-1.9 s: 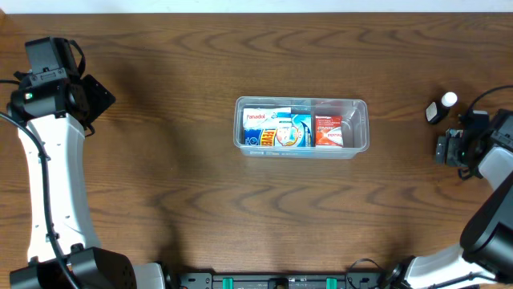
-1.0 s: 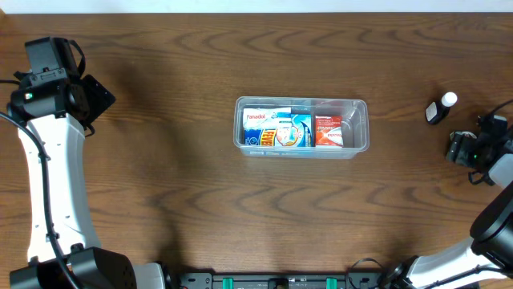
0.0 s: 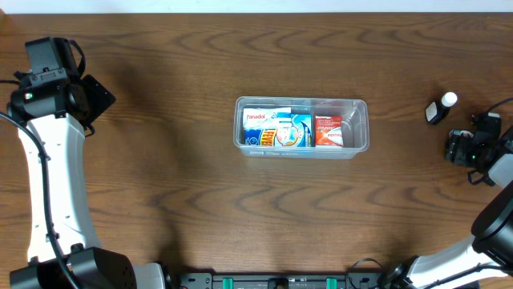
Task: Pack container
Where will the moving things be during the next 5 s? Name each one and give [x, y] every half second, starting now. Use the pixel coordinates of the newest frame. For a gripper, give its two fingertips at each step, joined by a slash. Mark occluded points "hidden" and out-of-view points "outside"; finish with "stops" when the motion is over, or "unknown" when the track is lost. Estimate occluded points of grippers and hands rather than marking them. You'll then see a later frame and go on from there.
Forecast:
dark green box with white ring: [462, 142] [471, 122] [481, 102] [391, 104] [300, 113] [303, 121] [303, 125] [302, 129] stops
robot's right gripper: [452, 144]/[478, 148] [454, 143]/[476, 148] [483, 107]/[508, 116] [352, 95]/[375, 91] [293, 117]/[314, 112] [298, 120]/[320, 118] [296, 122]/[321, 122] [297, 119]/[317, 118] [318, 127]/[321, 127] [316, 126]/[317, 125] [331, 122]/[331, 122]

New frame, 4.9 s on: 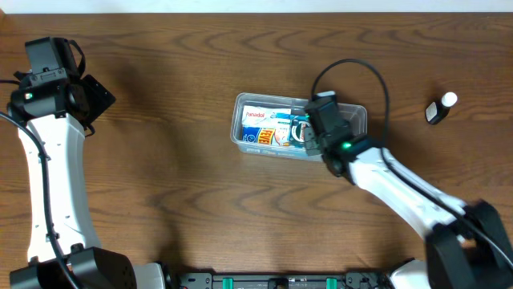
dark bottle with white cap: [440, 108] [440, 108] [440, 108] [440, 108] [440, 107] [438, 100] [436, 92] [394, 95] [352, 109] [341, 120] [346, 125]
robot's right gripper: [322, 127]/[322, 127] [435, 80]/[453, 83] [453, 96]/[484, 102] [448, 90]/[479, 93] [436, 100]/[459, 102] [442, 100]/[452, 100] [437, 87]/[447, 88] [408, 75]/[419, 75] [343, 96]/[353, 94] [348, 109]/[358, 109] [351, 117]/[361, 118]

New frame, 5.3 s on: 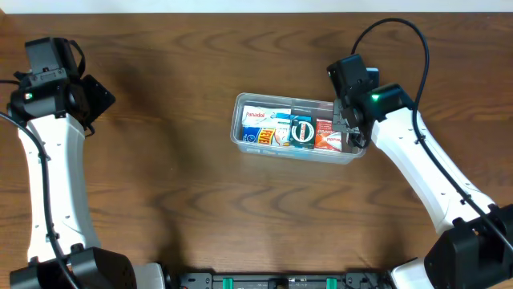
robot's right gripper: [353, 117]/[363, 118] [349, 120]/[359, 121] [347, 117]/[357, 118] [339, 116]/[351, 117] [340, 122]/[353, 122] [342, 124]/[359, 123] [356, 113]/[381, 112] [389, 153]/[439, 151] [403, 229]/[456, 224] [405, 199]/[461, 191] [379, 159]/[428, 152]

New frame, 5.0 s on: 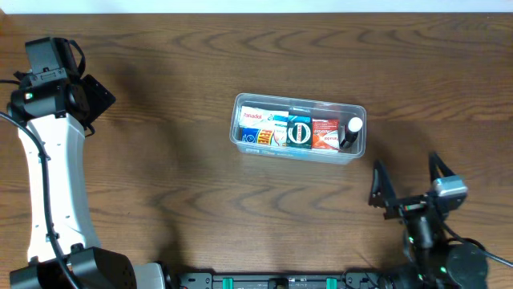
robot's left gripper: [60, 132]/[94, 101] [60, 132]/[94, 101] [60, 132]/[94, 101] [60, 132]/[94, 101] [60, 132]/[94, 101] [67, 149]/[101, 118] [103, 205]/[133, 174] [122, 180]/[154, 158] [123, 184]/[156, 165] [125, 174]/[166, 164] [129, 168]/[173, 164]
robot's right gripper: [379, 159]/[428, 152] [369, 158]/[414, 153] [363, 164]/[407, 159] stops

